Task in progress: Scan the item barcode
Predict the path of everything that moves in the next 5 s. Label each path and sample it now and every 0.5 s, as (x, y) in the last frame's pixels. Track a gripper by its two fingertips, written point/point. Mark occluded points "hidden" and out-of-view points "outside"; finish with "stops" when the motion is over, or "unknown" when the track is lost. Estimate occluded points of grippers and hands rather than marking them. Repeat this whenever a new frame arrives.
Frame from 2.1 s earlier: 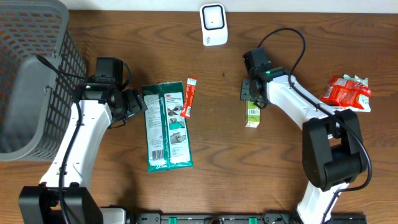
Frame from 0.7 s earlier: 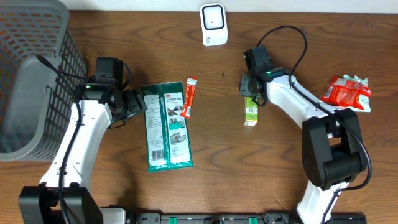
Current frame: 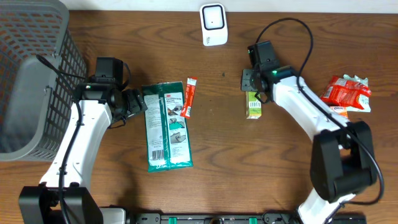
green and yellow juice carton: (254, 101) (255, 101) (253, 108) (253, 106) (253, 101) (254, 96) (257, 102) (257, 87) (257, 92) (257, 102) (258, 108)
robot's right gripper: (248, 79)/(256, 80) (249, 79)/(257, 80) (247, 88)/(256, 89) (245, 88)/(258, 89) (247, 88)/(255, 89) (253, 79)/(259, 80) (257, 87)/(262, 88) (257, 79)/(262, 79) (258, 88)/(263, 89) (257, 98)/(262, 99) (258, 108)/(263, 109)

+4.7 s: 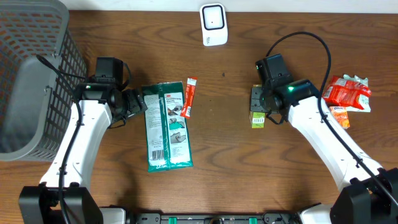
green and yellow juice carton: (257, 106) (258, 110) (258, 113) (259, 116) (259, 116) (259, 116) (258, 116) (257, 115) (253, 112) (243, 108) (237, 108)
robot's right gripper: (258, 101)/(263, 102) (256, 116)/(261, 116) (256, 124)/(258, 124) (269, 101)/(292, 107) (300, 96)/(300, 96) (283, 95)/(283, 95) (265, 123)/(265, 123) (260, 129)/(260, 129) (252, 128)/(252, 128) (227, 128)/(227, 128) (222, 129)/(222, 129)

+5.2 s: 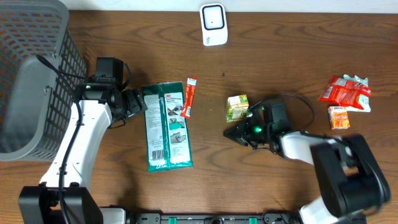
robot's right gripper: (225, 134)/(225, 134) (260, 119)/(265, 118) (257, 127)/(272, 103) (250, 124)/(261, 98) (250, 113)/(257, 87) (247, 119)/(251, 94) (234, 123)/(237, 98) (234, 117)/(239, 97) (240, 113)/(243, 93) (240, 110)/(242, 97) (241, 105)/(242, 97)

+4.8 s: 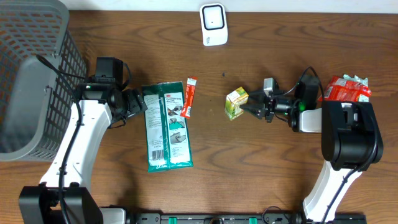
green and yellow juice carton: (236, 103) (236, 103) (236, 103) (235, 103) (234, 102) (231, 101) (228, 98) (222, 96) stops
robot's right gripper: (241, 106)/(242, 97) (241, 106)/(242, 96) (252, 98)/(255, 89) (253, 102)/(253, 102) (239, 117)/(239, 117) (232, 118)/(232, 118) (214, 119)/(214, 119) (203, 116)/(203, 116) (201, 123)/(201, 123) (222, 124)/(222, 124) (227, 132)/(227, 132)

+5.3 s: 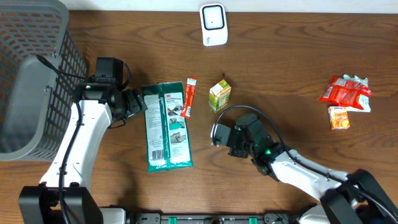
robot's right gripper: (226, 133)/(226, 133) (222, 121)/(222, 121) (213, 119)/(213, 119) (216, 120)/(216, 120) (216, 116)/(216, 116) (205, 114)/(205, 114) (211, 97)/(211, 97) (271, 100)/(288, 78) (278, 90)/(285, 63) (249, 81)/(249, 57) (238, 90)/(236, 68)

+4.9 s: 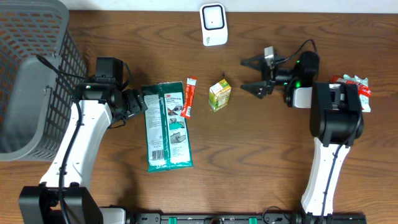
green and yellow juice carton: (220, 95) (213, 98) (213, 98) (212, 98) (211, 98) (210, 99) (211, 98) (213, 96) (213, 96) (213, 96) (211, 100)
robot's right gripper: (242, 87)/(241, 65) (225, 97)/(221, 76) (225, 100)/(222, 81) (220, 105)/(215, 86) (217, 107)/(213, 91) (217, 115)/(213, 99) (216, 107)/(214, 95) (233, 91)/(231, 82) (218, 104)/(214, 87) (214, 107)/(209, 90) (214, 109)/(210, 97)

